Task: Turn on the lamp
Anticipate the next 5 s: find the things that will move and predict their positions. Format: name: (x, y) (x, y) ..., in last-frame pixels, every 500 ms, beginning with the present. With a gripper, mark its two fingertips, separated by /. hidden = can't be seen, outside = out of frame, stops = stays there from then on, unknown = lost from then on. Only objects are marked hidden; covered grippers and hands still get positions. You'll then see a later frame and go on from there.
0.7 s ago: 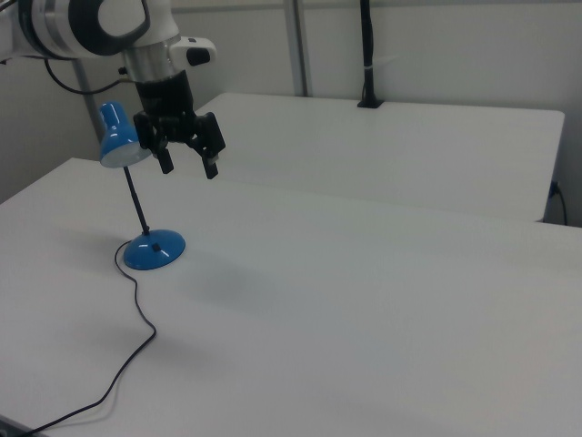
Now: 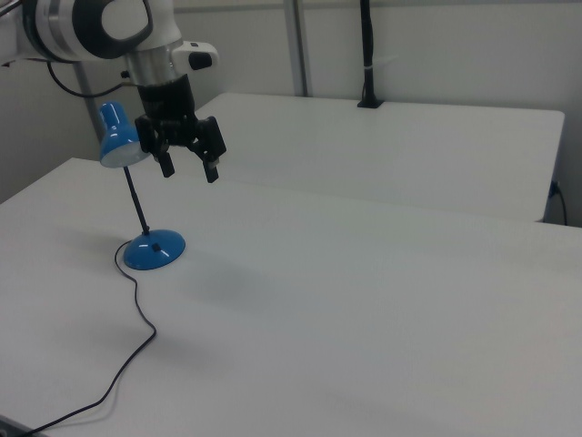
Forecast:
gripper: (213, 180)/(173, 176) (201, 186)/(188, 184) (188, 201)/(187, 201) (172, 222)/(172, 222) (148, 232)/(147, 232) (150, 239)/(150, 239) (152, 238)/(152, 239) (154, 243)/(154, 243) stops

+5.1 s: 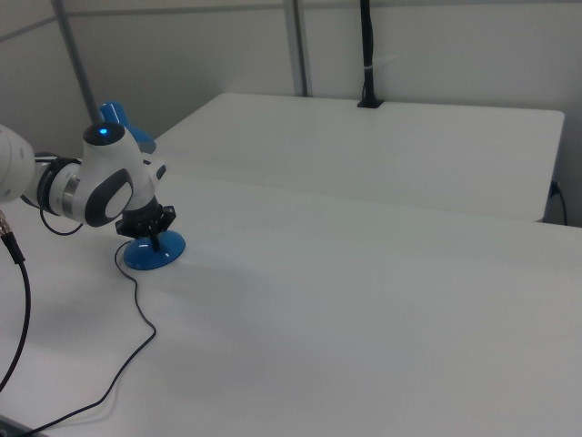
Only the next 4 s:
gripper: (157, 241)/(157, 241) (157, 242)/(157, 242) (156, 242)/(156, 242) (156, 243)/(156, 243) (174, 252)/(174, 252) (217, 251)/(216, 251) (208, 201)/(205, 200) (189, 178)/(168, 176) (190, 174)/(153, 170)

